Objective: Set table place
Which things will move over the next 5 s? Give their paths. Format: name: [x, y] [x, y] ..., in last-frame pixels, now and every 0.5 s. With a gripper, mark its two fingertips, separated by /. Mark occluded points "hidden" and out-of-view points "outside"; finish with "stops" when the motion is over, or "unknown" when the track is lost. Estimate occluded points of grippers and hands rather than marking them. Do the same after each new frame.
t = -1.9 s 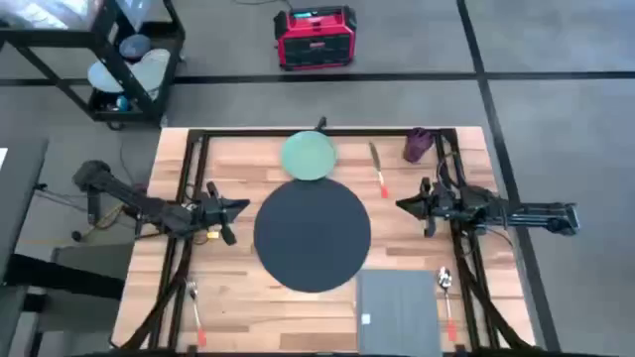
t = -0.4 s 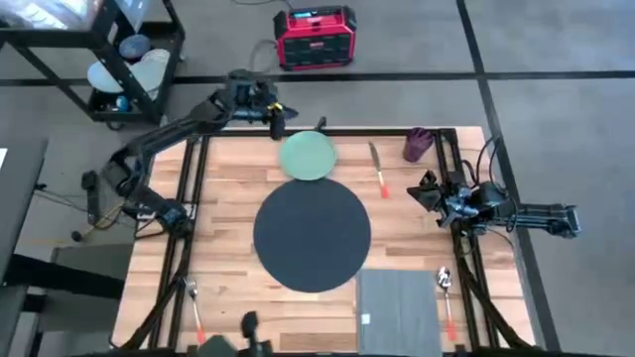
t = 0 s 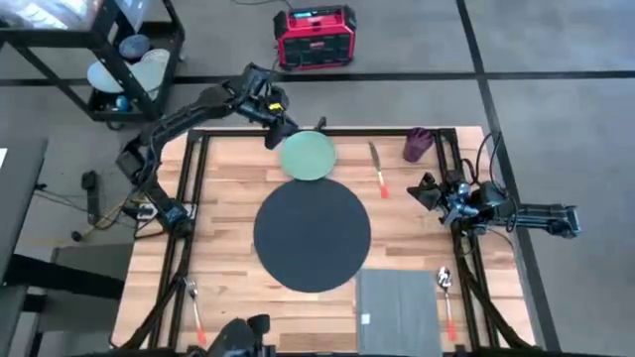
green plate: [308, 156] [308, 156] [308, 156] [308, 156] [310, 158] [309, 159] [309, 159] [309, 159] [305, 172] [301, 186] [300, 201]
left gripper: [289, 137]/[299, 128] [283, 153]/[292, 144] [282, 146]/[288, 141] [287, 152]/[294, 147] [292, 155]/[299, 150] [296, 148]/[303, 143] [289, 148]/[295, 144] [294, 150]/[300, 145] [292, 159]/[297, 155] [290, 169]/[295, 166] [287, 185]/[291, 183]

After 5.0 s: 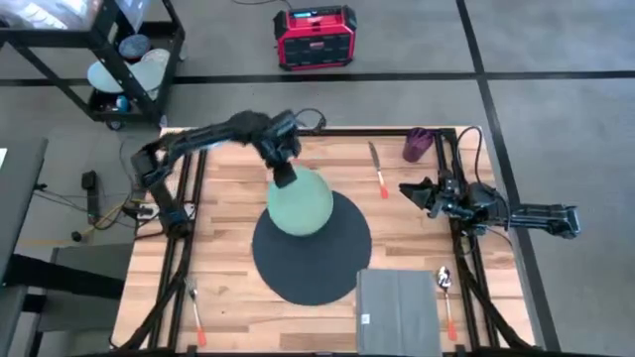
green plate: [300, 201] [301, 231] [297, 244] [300, 246] [303, 248] stops
left gripper: [287, 185]/[291, 183] [283, 217]/[287, 215] [280, 230]/[284, 227] [281, 231]/[285, 228] [283, 232]/[287, 229] [280, 232]/[287, 227] [281, 207]/[294, 197] [292, 188]/[309, 171] [295, 184]/[314, 166] stops
right gripper: [399, 184]/[400, 190] [399, 184]/[400, 190] [399, 184]/[400, 190] [399, 184]/[400, 190] [399, 184]/[400, 190] [398, 187]/[400, 193] [404, 173]/[408, 179] [391, 176]/[396, 189] [377, 179]/[384, 194] [375, 176]/[381, 189] [371, 175]/[377, 187]

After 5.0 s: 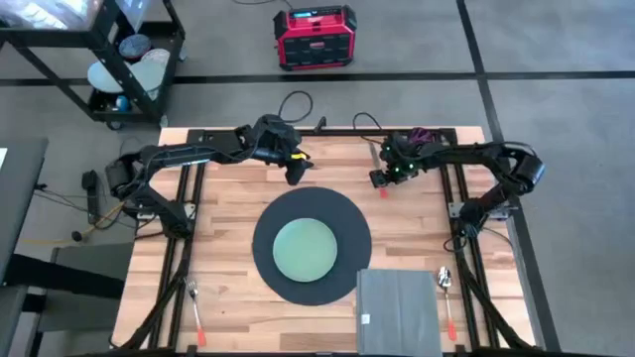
knife with orange handle: [378, 170] [376, 172] [371, 182] [368, 189] [368, 189] [367, 189] [363, 192] [362, 195] [358, 199] stops
right gripper: [371, 175]/[377, 187] [370, 180]/[375, 189] [369, 188]/[373, 196] [366, 199]/[371, 207] [364, 203]/[372, 214] [364, 197]/[370, 206] [358, 200]/[364, 207] [353, 204]/[361, 213] [351, 209]/[359, 218] [351, 214]/[360, 223] [352, 217]/[361, 225]

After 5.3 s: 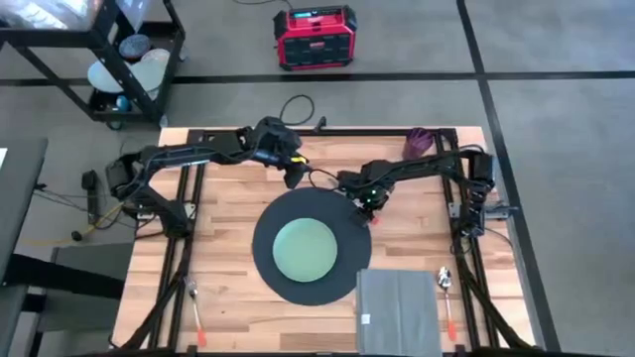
left gripper: [292, 188]/[312, 170] [292, 188]/[312, 170] [286, 196]/[306, 180] [279, 206]/[300, 193] [292, 200]/[320, 186] [296, 194]/[331, 181] [280, 193]/[313, 181] [276, 201]/[299, 193] [282, 210]/[295, 207] [289, 207]/[297, 205] [290, 206]/[296, 205]
right gripper: [352, 217]/[361, 225] [354, 218]/[363, 226] [354, 218]/[363, 225] [353, 217]/[362, 224] [360, 215]/[371, 222] [366, 214]/[378, 221] [370, 211]/[382, 218] [373, 208]/[385, 217] [371, 201]/[382, 211] [357, 171]/[362, 185] [351, 173]/[355, 187]

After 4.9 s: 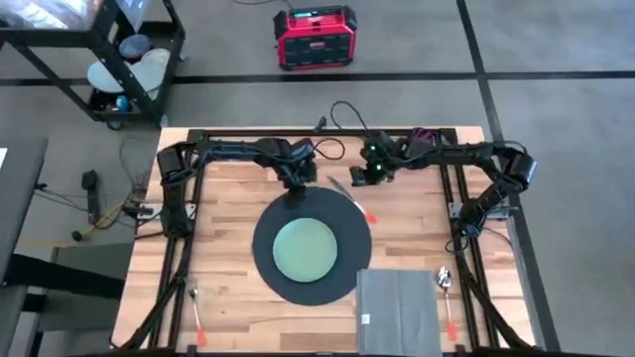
left gripper: [291, 206]/[297, 205] [288, 204]/[293, 203] [284, 202]/[289, 201] [284, 201]/[289, 200] [284, 201]/[289, 200] [284, 201]/[289, 200] [286, 201]/[291, 200] [286, 201]/[294, 200] [279, 206]/[289, 205] [268, 213]/[277, 212] [257, 220]/[266, 220]
right gripper: [350, 171]/[354, 185] [352, 181]/[356, 195] [353, 191]/[358, 205] [353, 200]/[359, 213] [353, 207]/[360, 220] [354, 211]/[360, 223] [354, 214]/[360, 225] stops

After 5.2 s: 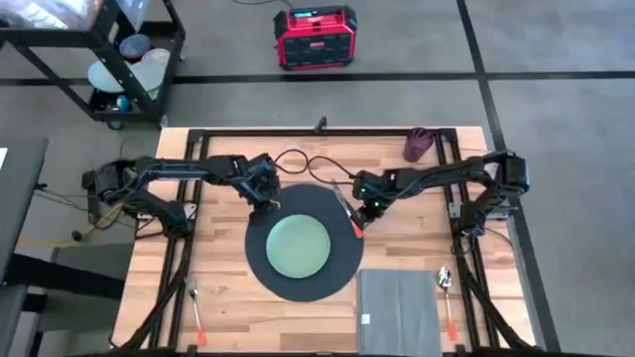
green plate: [298, 246] [297, 246] [297, 246] [301, 247] [305, 248] [310, 246] stops
dark round placemat: [305, 242] [304, 242] [304, 242] [308, 243] [313, 245] [317, 244] stops
knife with orange handle: [347, 208] [347, 208] [347, 208] [351, 209] [355, 209] [356, 210] [358, 207] stops
left gripper: [252, 223]/[261, 223] [250, 226]/[258, 226] [252, 229]/[259, 229] [258, 232]/[263, 232] [264, 233]/[269, 233] [269, 232]/[274, 232] stops
right gripper: [352, 218]/[360, 229] [349, 217]/[356, 227] [348, 218]/[355, 228] [352, 220]/[359, 229] [355, 222]/[362, 229] [352, 223]/[360, 230] [353, 209]/[361, 216] [354, 198]/[362, 206] stops

